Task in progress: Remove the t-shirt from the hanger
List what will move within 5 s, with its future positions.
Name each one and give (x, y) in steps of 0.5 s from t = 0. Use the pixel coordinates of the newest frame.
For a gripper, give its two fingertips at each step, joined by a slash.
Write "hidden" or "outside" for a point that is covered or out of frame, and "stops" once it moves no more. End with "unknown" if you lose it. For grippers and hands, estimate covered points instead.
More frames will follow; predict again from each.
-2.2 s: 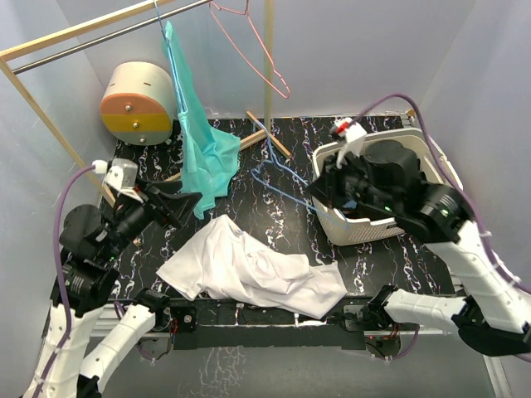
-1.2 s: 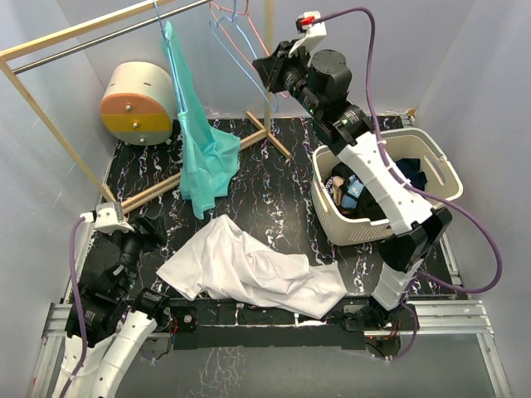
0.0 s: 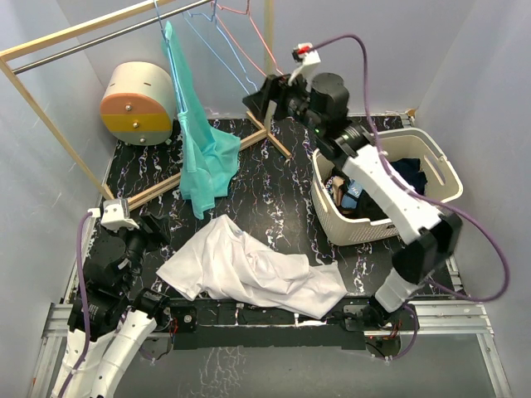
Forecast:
white t-shirt: (249, 270) (249, 270) (249, 270) (249, 270) (254, 264) (289, 217) (365, 127) (374, 144) (357, 177) (359, 186) (360, 184)
robot's right gripper: (245, 99)/(266, 93) (276, 186)/(291, 175) (254, 276)/(271, 257) (236, 293)/(251, 270) (235, 279)/(239, 275) (295, 173)/(296, 173) (402, 87)/(403, 88) (420, 98)/(421, 98) (367, 189)/(367, 190) (353, 190)/(361, 193) (341, 123)/(342, 123)

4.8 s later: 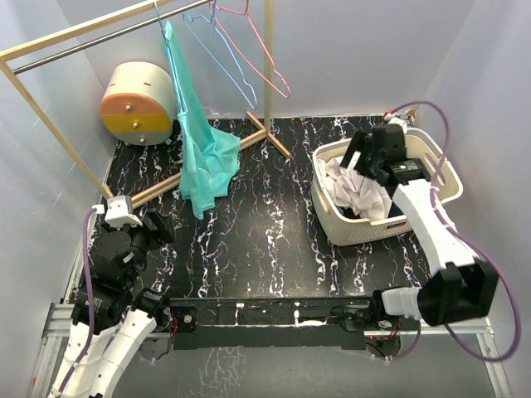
teal t-shirt: (202, 141) (202, 141) (202, 141) (201, 141) (196, 133) (195, 124) (203, 116) (240, 157) (273, 209) (277, 242) (272, 256)
blue wire hanger: (173, 66) (173, 66) (173, 66) (173, 66) (172, 71) (173, 68) (184, 61) (219, 111) (246, 169) (245, 207) (241, 227)
robot's left gripper: (144, 218)/(169, 213) (144, 218)/(169, 213) (143, 218)/(168, 213) (143, 218)/(168, 213) (143, 218)/(168, 213) (143, 218)/(168, 213) (143, 218)/(168, 213) (146, 216)/(173, 212) (181, 176)/(204, 192) (229, 177)/(230, 207) (236, 191)/(233, 200)
robot's right gripper: (344, 161)/(370, 170) (254, 112)/(255, 111) (183, 124)/(201, 114) (175, 120)/(192, 111) (193, 112)/(195, 112) (195, 96)/(197, 96) (203, 81)/(205, 80) (251, 107)/(252, 106) (294, 193)/(295, 192) (305, 223)/(306, 222) (299, 231)/(299, 230)

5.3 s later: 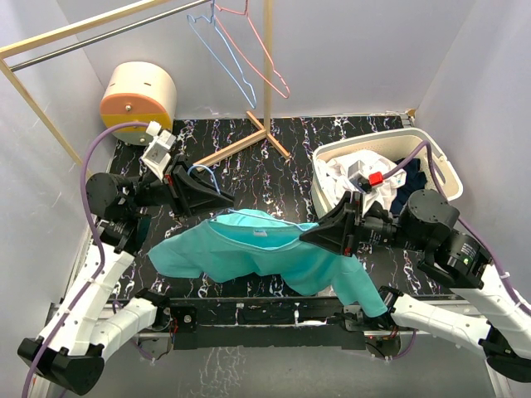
teal t-shirt: (270, 256) (273, 254) (274, 252) (260, 252) (234, 263) (237, 270) stops
blue wire hanger: (239, 230) (241, 229) (243, 227) (244, 222) (240, 225) (238, 230) (244, 219) (257, 184) (223, 116) (203, 64) (195, 55)
robot's left gripper: (234, 199)/(234, 199) (231, 200)/(231, 200) (231, 197)/(231, 197) (234, 189)/(234, 189) (237, 198)/(237, 198) (237, 202)/(237, 202) (237, 190)/(238, 206) (191, 184)/(210, 194) (169, 211)/(191, 212) stops
robot's right gripper: (298, 232)/(299, 231) (319, 250)/(322, 241) (355, 222)/(356, 222) (331, 241)/(338, 236) (328, 248)/(333, 233) (282, 235)/(287, 221) (287, 231)/(287, 230) (283, 203)/(283, 202) (232, 137)/(233, 137) (222, 85)/(222, 85) (210, 80)/(211, 80)

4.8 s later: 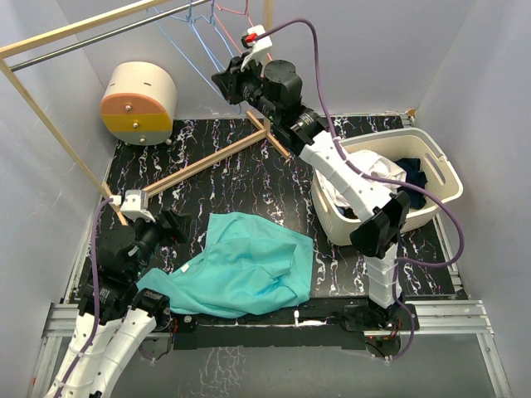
white t-shirt: (361, 183) (361, 183) (361, 183) (361, 183) (361, 183) (361, 183) (361, 183) (375, 181) (379, 181) stops
teal t-shirt: (237, 270) (237, 270) (237, 270) (237, 270) (237, 270) (235, 269) (257, 233) (311, 160) (357, 116) (368, 158) (370, 183)
blue wire hanger: (197, 50) (193, 60) (194, 61) (195, 61) (198, 60) stops
cream laundry basket: (384, 186) (384, 186) (384, 186) (384, 186) (384, 186) (384, 186) (384, 186) (395, 183) stops
robot's right gripper: (213, 77)/(214, 77) (209, 88)/(209, 88) (212, 123)/(230, 114) (240, 210)/(255, 191) (240, 287)/(252, 265) (238, 295)/(251, 271) (263, 237)/(264, 236) (336, 134)/(337, 134) (384, 85)/(385, 85) (408, 119)/(410, 120) (367, 189)/(369, 190)

